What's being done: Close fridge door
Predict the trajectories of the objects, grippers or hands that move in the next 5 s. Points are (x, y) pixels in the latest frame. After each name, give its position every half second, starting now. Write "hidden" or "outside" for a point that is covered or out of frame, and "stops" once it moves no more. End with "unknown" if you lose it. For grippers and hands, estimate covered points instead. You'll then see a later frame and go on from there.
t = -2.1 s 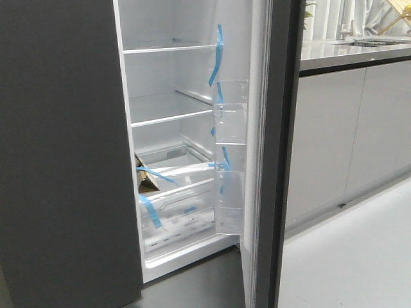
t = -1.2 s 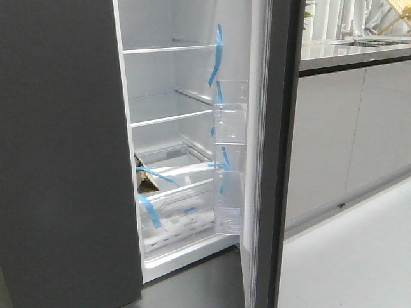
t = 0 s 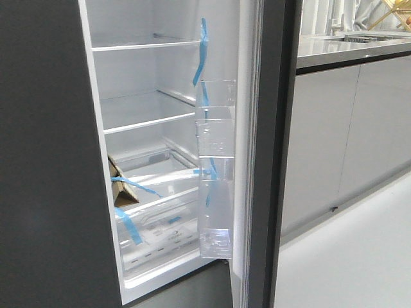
dark gray fridge door: (250, 151) (231, 152) (238, 154) (273, 154) (290, 155) (307, 155) (321, 155) stops

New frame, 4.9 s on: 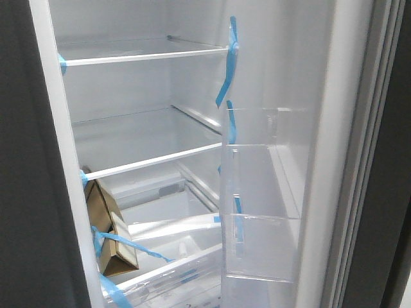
dark gray fridge door: (324, 155) (324, 155) (324, 155) (321, 155) (296, 155) (227, 151) (188, 150) (176, 150) (172, 150) stops

